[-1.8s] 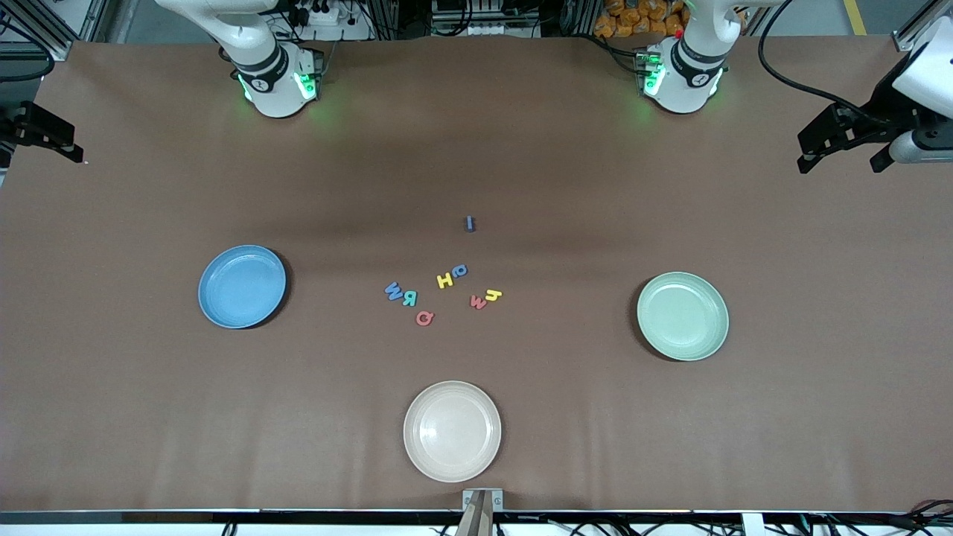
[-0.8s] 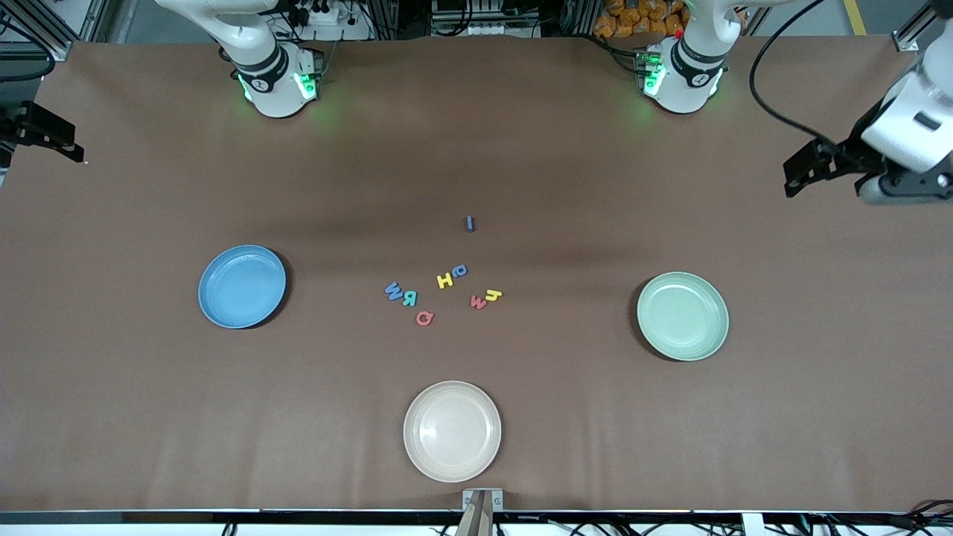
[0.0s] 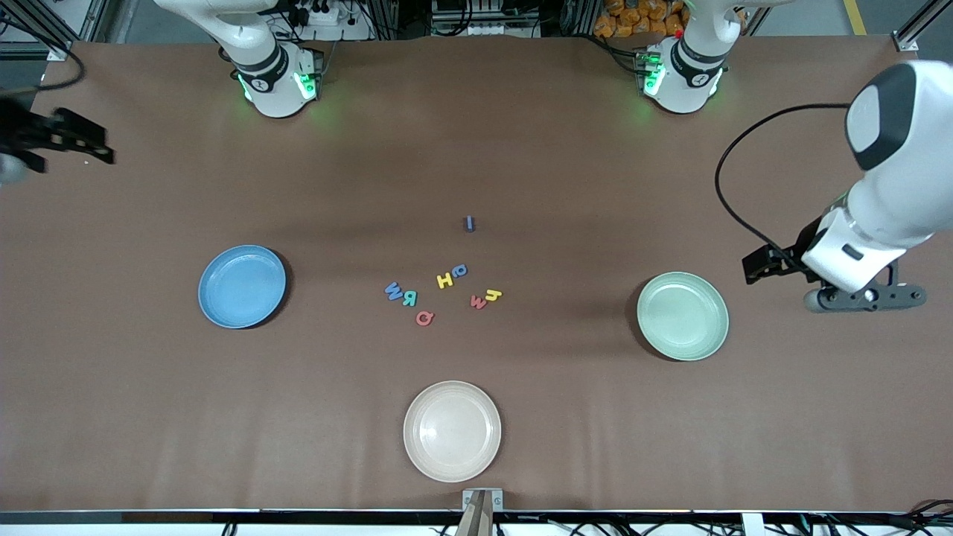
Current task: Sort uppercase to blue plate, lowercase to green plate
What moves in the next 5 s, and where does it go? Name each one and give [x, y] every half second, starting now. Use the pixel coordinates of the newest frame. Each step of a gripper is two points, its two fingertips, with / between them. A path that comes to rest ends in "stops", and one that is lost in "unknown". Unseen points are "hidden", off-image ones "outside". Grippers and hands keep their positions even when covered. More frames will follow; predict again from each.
robot's left gripper: [751, 279]/[806, 277] [732, 312]/[784, 309] [692, 335]/[738, 329] [669, 348]/[713, 340] [615, 342]/[658, 333] [583, 323]/[626, 316] stops
robot's right gripper: [48, 166]/[111, 158] [147, 221]/[199, 211] [217, 241]/[265, 234] [287, 260]/[331, 254] [337, 276]/[378, 272] [362, 281]/[399, 277] [372, 286]/[404, 281] [379, 287]/[409, 282] [382, 286]/[409, 281] [380, 289]/[404, 284] [380, 290]/[402, 285]

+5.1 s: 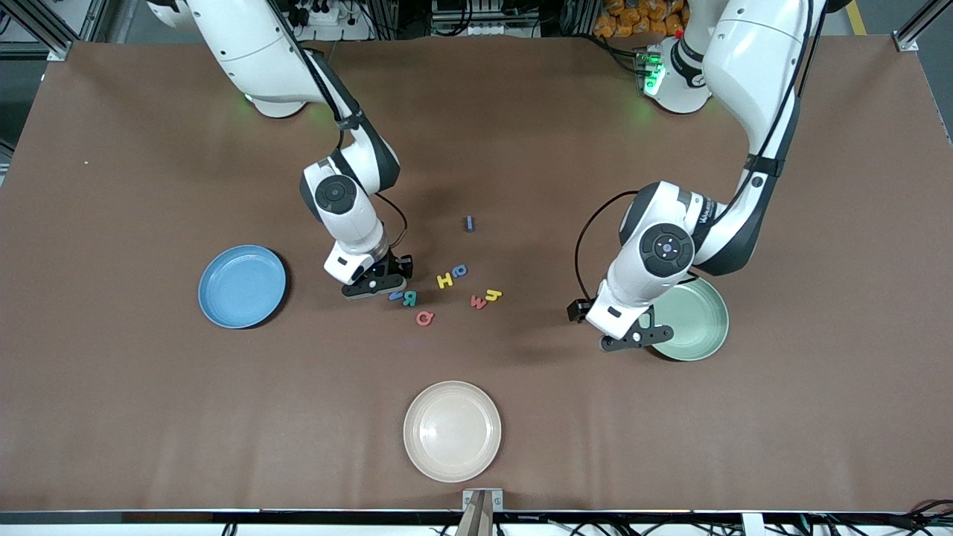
robot's left gripper: [580, 320]/[621, 312] [580, 320]/[621, 312] [580, 319]/[621, 312] [580, 319]/[621, 311] [580, 319]/[621, 311] [582, 319]/[623, 312] [580, 303]/[621, 296] [571, 285]/[612, 277] [549, 270]/[589, 261] [497, 247]/[535, 236] [468, 232]/[503, 221]
robot's right gripper: [381, 290]/[401, 286] [381, 290]/[402, 286] [384, 292]/[405, 288] [386, 292]/[405, 288] [387, 292]/[402, 289] [388, 292]/[402, 289] [387, 292]/[401, 289] [379, 296]/[393, 293] [318, 305]/[333, 300] [238, 306]/[253, 300] [237, 299]/[251, 293]

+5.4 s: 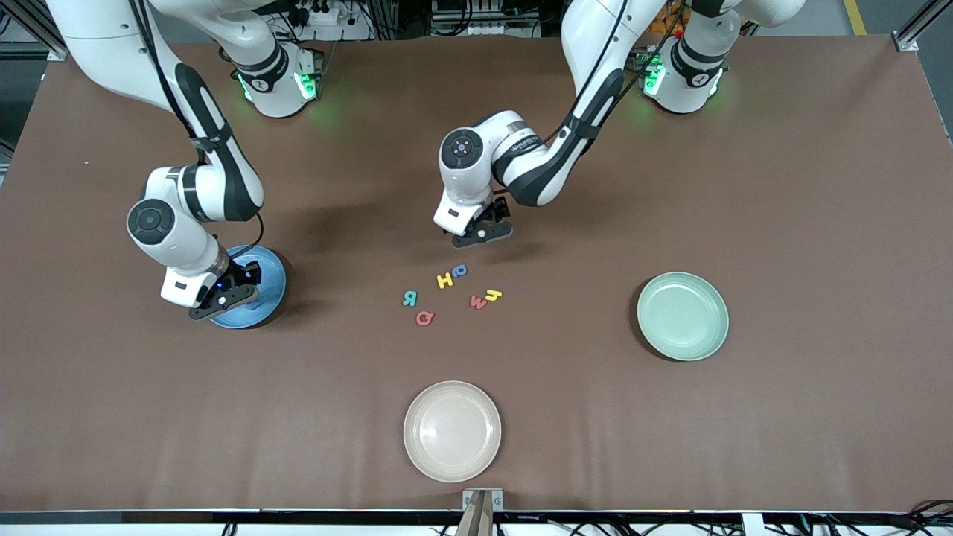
robot's left gripper: [458, 233]/[494, 223] [450, 225]/[486, 219] [455, 227]/[482, 223] [465, 226]/[469, 226] [505, 248]/[509, 247] [603, 303]/[607, 301] [671, 317]/[675, 315] [668, 319]/[693, 308] [650, 321]/[689, 307] [637, 323]/[676, 309] [636, 322]/[675, 309]
robot's right gripper: [235, 299]/[251, 291] [233, 299]/[253, 291] [245, 300]/[265, 293] [250, 300]/[268, 294] [280, 294]/[299, 291] [342, 281]/[363, 282] [372, 284]/[393, 287] [392, 292]/[411, 296] [398, 293]/[417, 296] stops

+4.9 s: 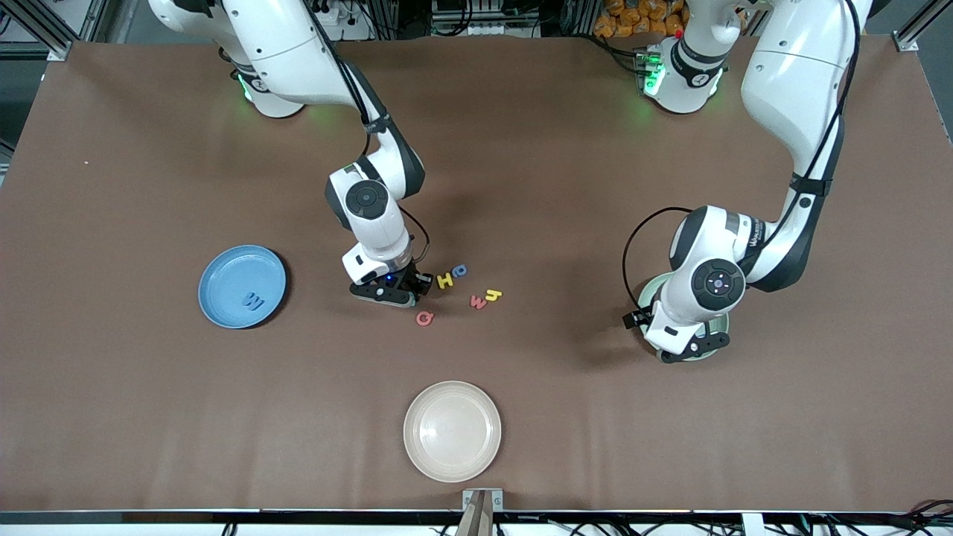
robot's left gripper: [636, 323]/[675, 310] [632, 324]/[671, 311] [624, 323]/[662, 310] [598, 316]/[635, 300] [570, 309]/[603, 287] [537, 300]/[564, 271] [515, 304]/[532, 269] [508, 310]/[506, 272] [495, 309]/[483, 271] [475, 295]/[462, 260] [468, 294]/[456, 259]
robot's right gripper: [400, 295]/[417, 298] [401, 295]/[416, 298] [401, 296]/[415, 299] [402, 298]/[413, 300] [397, 301]/[408, 303] [381, 303]/[392, 304] [326, 306]/[339, 306] [257, 296]/[270, 294] [230, 292]/[243, 290] stops

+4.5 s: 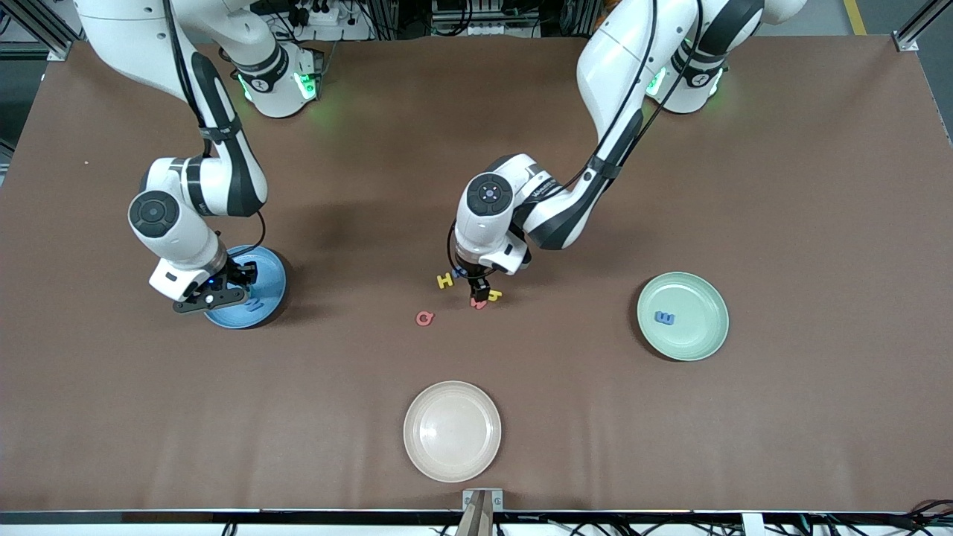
blue letter g: [459, 271] [459, 271] [459, 271] [459, 271] hidden hidden hidden hidden hidden hidden [660, 301]
robot's left gripper: [474, 295]/[461, 259] [468, 294]/[456, 259] [469, 295]/[457, 261] [466, 291]/[455, 257] [464, 288]/[454, 254] [457, 279]/[453, 266] [465, 283]/[462, 273] [501, 294]/[501, 283] [564, 299]/[565, 288] [648, 310]/[650, 299] [666, 309]/[669, 295]
robot's right gripper: [225, 292]/[245, 288] [226, 292]/[246, 289] [227, 292]/[246, 289] [228, 292]/[246, 289] [229, 292]/[246, 289] [229, 292]/[246, 289] [230, 293]/[247, 289] [258, 291]/[275, 288] [317, 285]/[338, 285] [368, 272]/[400, 268] [409, 271]/[447, 262]

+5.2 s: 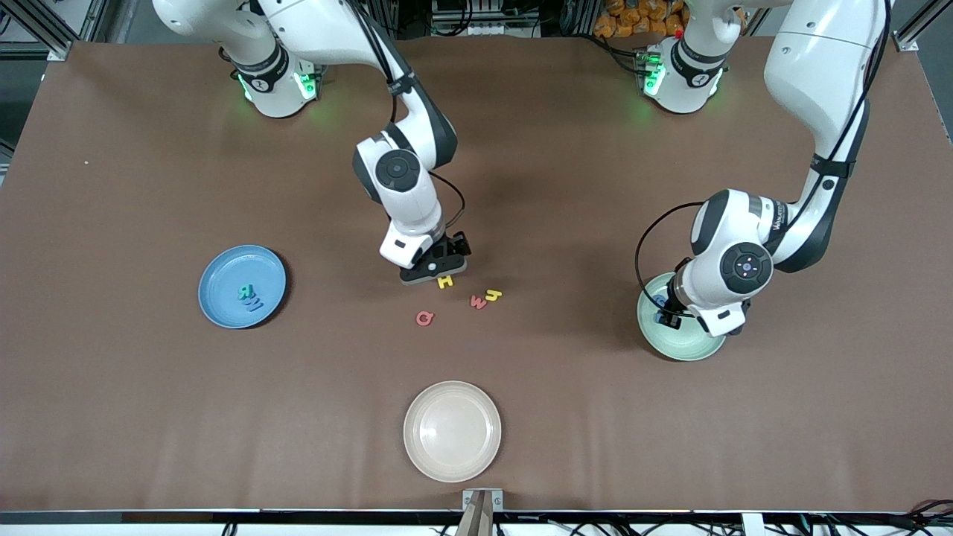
yellow letter H: [444, 280] [444, 280] hidden hidden hidden hidden hidden [395, 287] hidden hidden [246, 275]
robot's left gripper: [664, 313]/[670, 288] [653, 317]/[667, 280] [635, 317]/[654, 283] [625, 323]/[647, 289] [623, 327]/[643, 292] [616, 332]/[633, 296] [605, 332]/[620, 296] [575, 331]/[588, 294] [533, 322]/[543, 285] [505, 313]/[513, 277] [498, 311]/[505, 275]
robot's right gripper: [421, 274]/[458, 263] [426, 278]/[459, 269] [430, 282]/[456, 275] [432, 283]/[454, 277] [435, 284]/[452, 279] [437, 284]/[450, 280] [430, 287]/[443, 283] [366, 294]/[379, 288] [250, 287]/[264, 279] [228, 277]/[241, 270] [224, 278]/[245, 267]

